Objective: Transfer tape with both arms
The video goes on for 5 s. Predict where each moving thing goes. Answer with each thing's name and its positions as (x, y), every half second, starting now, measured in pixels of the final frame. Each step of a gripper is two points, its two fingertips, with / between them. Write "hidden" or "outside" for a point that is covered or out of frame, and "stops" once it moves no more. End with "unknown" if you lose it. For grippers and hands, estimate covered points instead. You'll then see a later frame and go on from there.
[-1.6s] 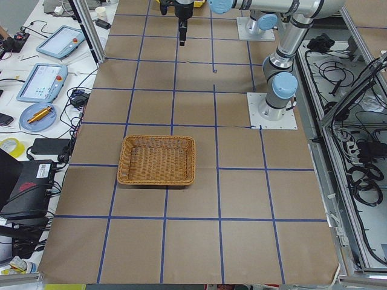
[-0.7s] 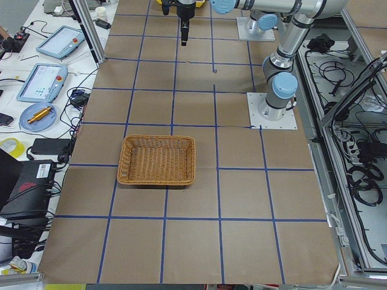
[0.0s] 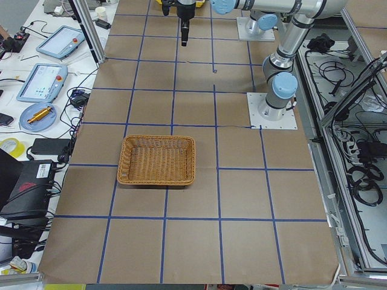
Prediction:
robot's right gripper: outside outside outside outside outside outside outside outside stops

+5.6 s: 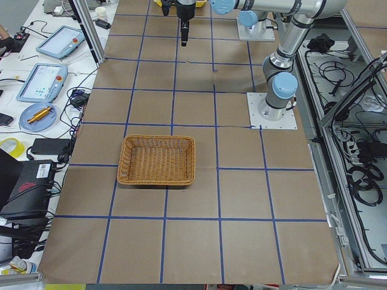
robot's left gripper: (184, 47)/(184, 34) (184, 47)/(184, 34) (184, 47)/(184, 34) (183, 47)/(183, 34) (183, 48)/(183, 36) (182, 49)/(183, 36) (176, 60)/(175, 47) (175, 66)/(170, 56) (175, 62)/(167, 53) (177, 67)/(169, 59) (177, 68)/(172, 63)
robot's right gripper: outside outside (169, 20)/(169, 18) (171, 50)/(171, 48) (171, 63)/(171, 61) (169, 61)/(171, 56) (167, 34)/(169, 25) (178, 12)/(178, 4) (179, 10)/(178, 2) (181, 8)/outside outside

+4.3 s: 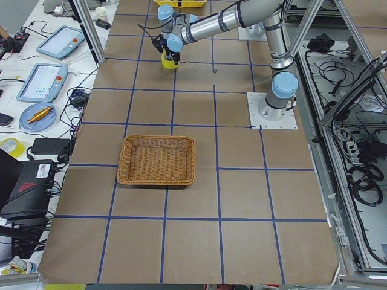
yellow tape roll: (171, 60) (169, 58) (168, 57) (164, 65) (159, 76) (155, 93) (155, 119) (154, 145) (154, 158) stops
robot's left gripper: (176, 65)/(169, 57) (177, 68)/(172, 62) (174, 65)/(172, 63) (161, 67)/(161, 64) (153, 94)/(154, 92) (147, 133)/(149, 130) (148, 163)/(151, 159) (147, 165)/(156, 151) (156, 124)/(164, 109) (165, 75)/(169, 62) (174, 47)/(176, 35)
robot's right gripper: (180, 8)/(179, 0) (181, 3)/outside outside outside stops

